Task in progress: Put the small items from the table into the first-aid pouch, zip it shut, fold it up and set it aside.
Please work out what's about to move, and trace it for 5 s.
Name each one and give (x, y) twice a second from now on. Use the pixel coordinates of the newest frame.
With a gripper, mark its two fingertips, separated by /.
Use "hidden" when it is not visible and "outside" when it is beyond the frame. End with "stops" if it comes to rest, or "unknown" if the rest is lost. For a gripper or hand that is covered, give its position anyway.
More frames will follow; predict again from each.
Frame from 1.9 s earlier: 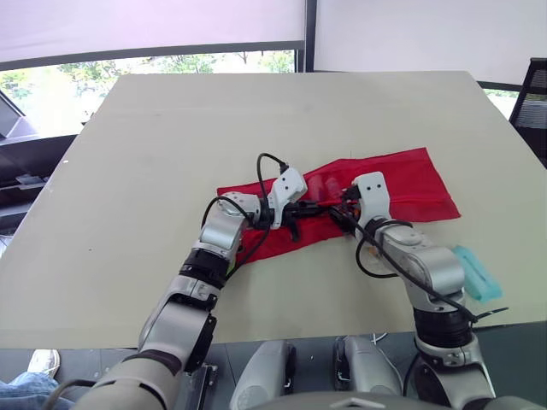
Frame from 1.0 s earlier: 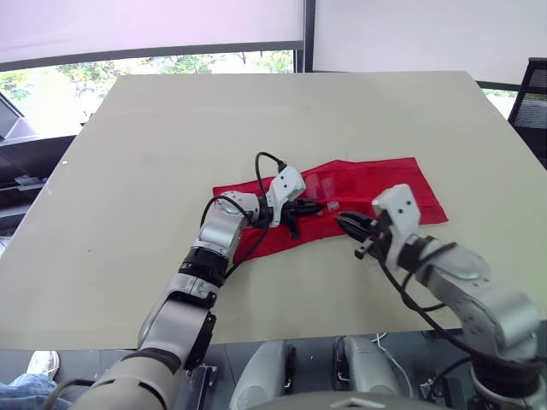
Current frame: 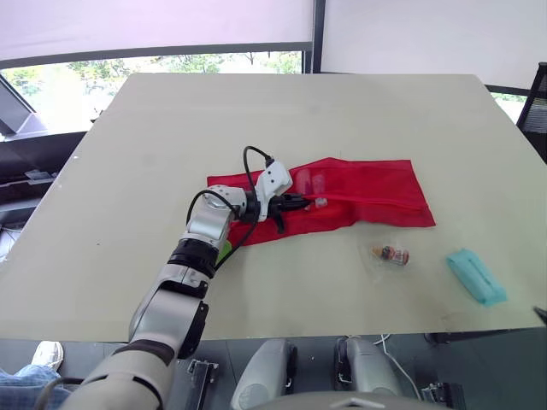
small bottle in clear wrapper: (391, 255) (393, 255) (395, 255) (396, 256) (374, 238) (358, 220) (351, 210) (348, 207) (345, 207) (342, 207) (335, 198)
green fuzzy zipper ring: (213, 249) (213, 249) (214, 248) (215, 246) hidden hidden hidden hidden hidden (215, 282) (213, 281)
left gripper: (312, 201)/(312, 203) (313, 201)/(313, 203) (315, 201)/(315, 203) (319, 200)/(319, 203) (322, 201)/(322, 203) (330, 204)/(330, 206) (335, 207)/(335, 209) (334, 207)/(334, 210) (331, 207)/(331, 210) stops
right gripper: (533, 307)/(545, 269) (502, 297)/(518, 254) (442, 289)/(457, 249) (404, 272)/(414, 250) (378, 250)/(386, 237) (357, 226)/(363, 219) (348, 212)/(353, 207) (348, 210)/(352, 206) (348, 212)/(353, 208) (349, 214)/(353, 209) (336, 208)/(340, 204)

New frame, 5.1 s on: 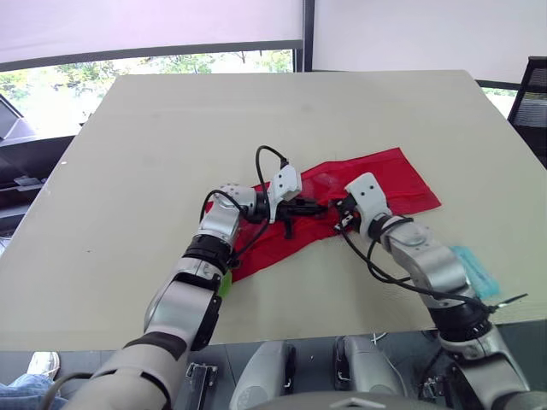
red first-aid pouch: (323, 209) (327, 211) (329, 211) (326, 209) (323, 207) (322, 206) (323, 205) (323, 204) (295, 200) (279, 199) (291, 201)
small bottle in clear wrapper: (332, 196) (332, 190) (330, 190) (327, 190) (325, 190) (325, 190) (325, 188) (325, 187) (297, 182) (285, 180) hidden
white gauze roll: (309, 191) (309, 193) (308, 192) (304, 192) (301, 191) (301, 191) hidden hidden (274, 184) (266, 182) hidden
teal packet: (472, 272) (473, 273) (474, 274) (476, 276) (477, 278) (480, 279) stops
green fuzzy zipper ring: (213, 281) (212, 279) (210, 272) (206, 258) (202, 244) hidden hidden (203, 237) (178, 237) (159, 232) (166, 231)
left gripper: (328, 208)/(328, 210) (331, 209)/(331, 212) (326, 210)/(326, 213) (319, 198)/(317, 214) (312, 185)/(309, 216) (336, 181)/(338, 212) (361, 195)/(362, 212) (386, 209)/(386, 213) (356, 200)/(356, 202) (347, 201)/(347, 203) (356, 201)/(356, 203)
right gripper: (332, 206)/(336, 202) (330, 209)/(334, 205) (338, 209)/(341, 206) (391, 233)/(407, 217) (445, 258)/(474, 227) (466, 269)/(501, 234) (464, 277)/(500, 244) (462, 284)/(499, 254) (486, 303)/(527, 279) (500, 304)/(540, 283) (484, 298)/(513, 285)

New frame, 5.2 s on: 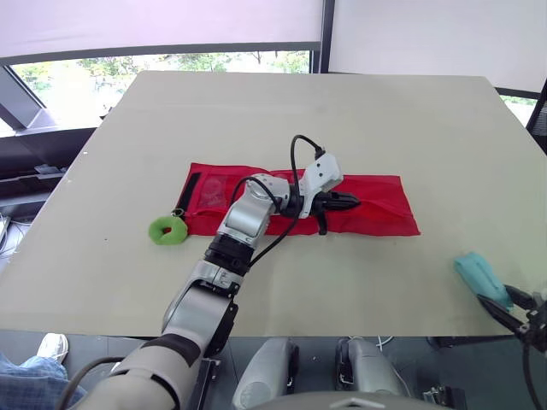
red first-aid pouch: (296, 202) (296, 202) (305, 206) (309, 210) (317, 214) (324, 219) (325, 220) (329, 220) (368, 226) (427, 235) (438, 236)
small bottle in clear wrapper: hidden hidden hidden hidden (322, 196) (329, 201) (332, 204) (336, 206) (374, 212) (435, 220) (447, 220)
white gauze roll: hidden hidden hidden hidden (299, 194) hidden (306, 204) (310, 206) (349, 213) (409, 221) (420, 221)
teal packet: (483, 281) (456, 269) (396, 235) (391, 222) (396, 213) (398, 210) (396, 209) (402, 210) (444, 215) (506, 223) (518, 225)
green fuzzy zipper ring: (168, 230) (168, 234) (179, 232) (183, 234) (188, 238) (190, 244) hidden hidden (235, 254) (299, 265) (311, 263)
left gripper: (360, 201)/(360, 203) (362, 197)/(362, 200) (376, 206)/(376, 209) (384, 213)/(384, 216) (392, 218)/(392, 221) (395, 218)/(397, 230) (365, 209)/(370, 240) (313, 203)/(315, 247) (287, 201)/(287, 250) (282, 194)/(284, 240) (277, 188)/(284, 224)
right gripper: (477, 296)/(503, 285) (457, 284)/(472, 277) (397, 245)/(409, 237) (389, 231)/(398, 225) (391, 231)/(408, 223) (412, 241)/(446, 231) (434, 241)/(465, 240) (435, 243)/(452, 242) (479, 250)/(485, 244) (538, 259)/(543, 249) (523, 252)/(542, 237)

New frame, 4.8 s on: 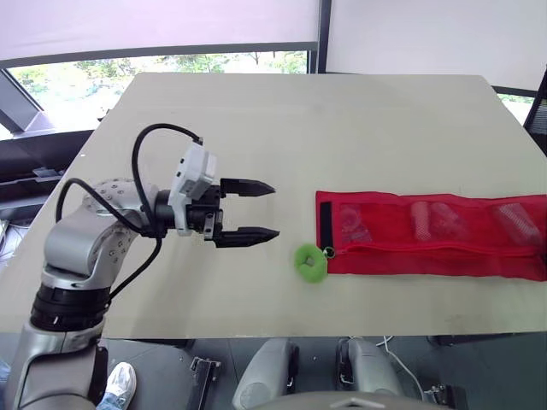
red first-aid pouch: (438, 236) (438, 236) (440, 237) (443, 238) (447, 243) (446, 243) (445, 241) (444, 241) (444, 242) (440, 239) (434, 234)
small bottle in clear wrapper: (447, 220) (447, 220) (449, 221) (451, 223) (456, 226) (456, 226) (454, 225) (453, 225) (452, 225) (446, 223) (439, 220)
white gauze roll: (421, 221) (420, 221) (422, 222) (426, 224) (432, 228) (431, 228) (429, 227) (428, 227) (427, 228) (422, 225) (416, 221)
teal packet: (519, 225) (518, 225) (521, 226) (524, 229) (529, 230) (528, 228) (525, 227) (524, 228) (523, 229) (518, 229) (512, 229)
green fuzzy zipper ring: (311, 263) (310, 263) (312, 263) (315, 262) (320, 270) (321, 273) (319, 272) (319, 271) (318, 272) (315, 265) (310, 255)
left gripper: (276, 190)/(280, 233) (278, 184)/(290, 209) (307, 197)/(320, 217) (323, 190)/(342, 209) (333, 202)/(338, 207) (330, 204)/(336, 209) (318, 205)/(335, 218) (317, 213)/(334, 226) (323, 226)/(334, 235) (321, 219)/(327, 231) (317, 206)/(318, 223)
right gripper: (542, 258)/(545, 248) (494, 244)/(534, 220) (413, 253)/(444, 219) (417, 259)/(448, 220) (418, 255)/(451, 215) (415, 252)/(448, 213) (411, 251)/(444, 213) (409, 251)/(442, 213) (408, 252)/(440, 213) (396, 250)/(427, 210) (382, 247)/(412, 207)

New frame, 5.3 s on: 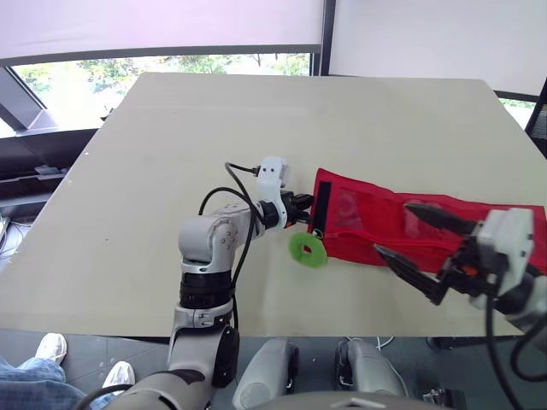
red first-aid pouch: (431, 231) (436, 233) (437, 233) (435, 234) (432, 233) (427, 231) (413, 227) (391, 223) (367, 221) stops
small bottle in clear wrapper: (434, 219) (439, 219) (440, 220) (439, 218) (436, 217) (432, 217) (419, 214) (397, 211) (372, 209) stops
white gauze roll: (412, 219) (413, 218) (413, 218) (411, 216) (409, 217) (406, 217) (394, 214) (372, 210) (347, 208) stops
teal packet: (509, 229) (513, 231) (514, 231) (511, 230) (507, 228) (504, 227) (491, 222) (469, 217) (445, 214) stops
green fuzzy zipper ring: (308, 249) (311, 249) (313, 250) (340, 246) (374, 253) (410, 263) (495, 265) (538, 263) (521, 259) (498, 272) (498, 272)
left gripper: (315, 198)/(313, 219) (321, 195)/(320, 200) (322, 195)/(321, 197) (316, 198)/(315, 201) (309, 201)/(308, 204) (304, 202)/(303, 205) (292, 201)/(291, 203) (271, 200)/(270, 202) (248, 200)/(247, 202) (246, 200)/(245, 202) (241, 175)/(254, 190)
right gripper: (373, 245)/(403, 205) (325, 260)/(350, 228) (321, 256)/(330, 246) (349, 251)/(354, 246) (385, 257)/(390, 252) (421, 266)/(426, 261) outside outside (533, 259)/(535, 255) (506, 249)/(538, 248) (471, 264)/(500, 267)

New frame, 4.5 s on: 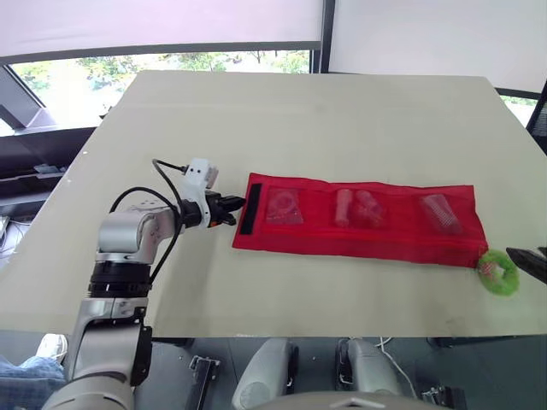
red first-aid pouch: (362, 220) (363, 220) (364, 220) (361, 219) (356, 218) (352, 218) (346, 218) (358, 215) (336, 213) (324, 213) (323, 213)
small bottle in clear wrapper: (368, 208) (370, 208) (371, 207) (368, 206) (363, 206) (360, 206) (355, 205) (360, 205) (365, 206) hidden hidden
white gauze roll: (344, 208) (345, 207) (345, 207) (342, 206) (337, 206) (334, 206) (329, 204) (334, 204) stops
teal packet: (442, 214) (443, 214) (444, 214) (440, 211) (434, 210) (430, 211) (424, 211) (431, 204) hidden hidden hidden
green fuzzy zipper ring: (498, 272) (498, 272) (502, 270) (508, 258) (502, 247) (493, 245) (487, 247) (502, 241) (451, 195) (361, 204) (332, 218)
left gripper: (246, 200)/(245, 202) (241, 175)/(254, 190) (264, 158)/(281, 188) (309, 161)/(317, 204) (318, 170)/(322, 218) (324, 169)/(325, 222) (328, 165)/(330, 219) (324, 165)/(327, 218) (292, 157)/(296, 205) (282, 153)/(287, 201) (281, 155)/(286, 203)
right gripper: (506, 249)/(538, 248) (471, 264)/(500, 267) (451, 268)/(483, 274) (459, 255)/(493, 262) (461, 248)/(488, 255) (464, 252)/(477, 253) (463, 255)/(468, 252) (484, 244)/(489, 240) (422, 208)/(424, 203) (356, 229)/(359, 224) (360, 226)/(369, 219)

